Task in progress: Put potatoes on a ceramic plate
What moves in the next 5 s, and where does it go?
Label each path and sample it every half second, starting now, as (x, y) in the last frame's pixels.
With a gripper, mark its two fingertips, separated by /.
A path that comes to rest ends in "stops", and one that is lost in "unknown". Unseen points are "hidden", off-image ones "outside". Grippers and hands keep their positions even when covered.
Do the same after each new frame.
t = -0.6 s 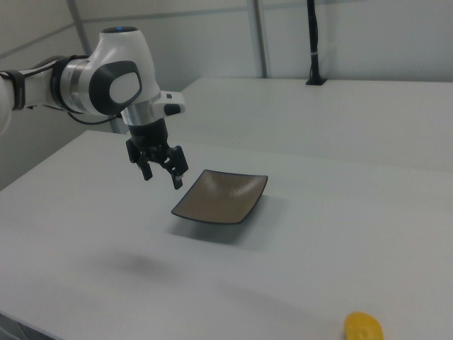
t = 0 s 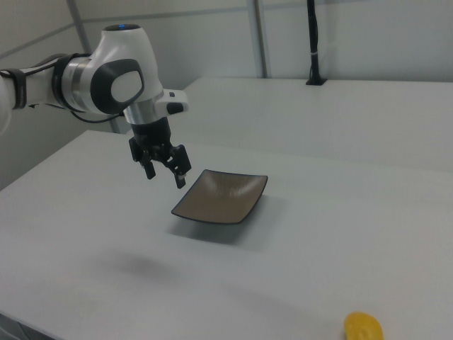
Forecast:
gripper: (181, 186)/(153, 178) (184, 187)/(156, 178) (190, 185)/(162, 176) (219, 186)/(192, 174) (258, 203)/(230, 192) (293, 224)/(256, 219) (334, 250)/(289, 255) (373, 289)/(326, 301) (391, 310)/(343, 325) (396, 326)/outside (390, 333)/outside

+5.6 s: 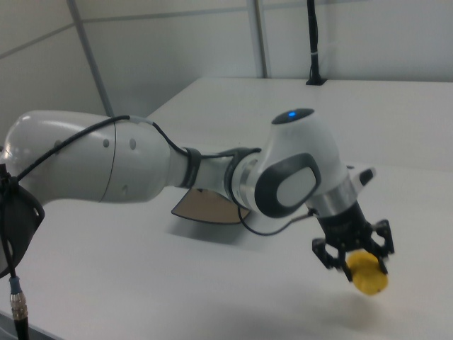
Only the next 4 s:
yellow potato: (367, 273) (331, 238) (296, 202) (258, 191) (243, 193) (235, 198) (229, 201) stops
gripper: (386, 273)/(355, 280) (337, 224)/(314, 221) (299, 209)/(284, 198) (262, 201)/(252, 186) (239, 201)/(226, 182) (236, 201)/(221, 181) (212, 198)/(187, 186) (178, 201)/(150, 191) (175, 194)/(147, 185)

